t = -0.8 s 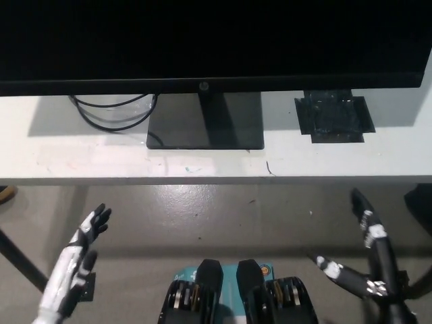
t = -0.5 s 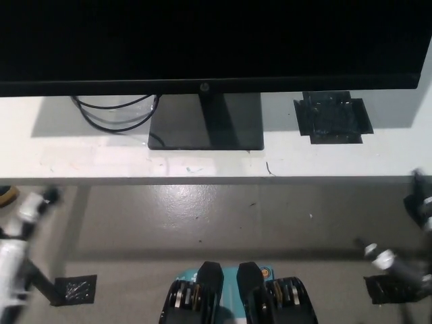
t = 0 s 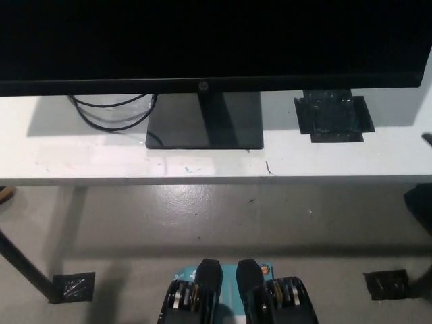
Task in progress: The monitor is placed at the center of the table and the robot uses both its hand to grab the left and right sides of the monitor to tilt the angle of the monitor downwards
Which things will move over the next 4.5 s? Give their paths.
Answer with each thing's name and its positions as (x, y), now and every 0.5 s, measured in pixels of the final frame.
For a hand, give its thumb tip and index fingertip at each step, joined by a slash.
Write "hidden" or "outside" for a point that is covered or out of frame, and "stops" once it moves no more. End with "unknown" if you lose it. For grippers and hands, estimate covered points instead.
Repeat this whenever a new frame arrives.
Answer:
right robot hand: (423, 135)/(431, 111) (410, 99)/(431, 69) (397, 75)/(431, 39) (385, 68)/(429, 30) (379, 67)/(426, 25) (377, 65)/(424, 22) (373, 62)/(419, 18) (373, 60)/(419, 17) (377, 65)/(426, 19) outside

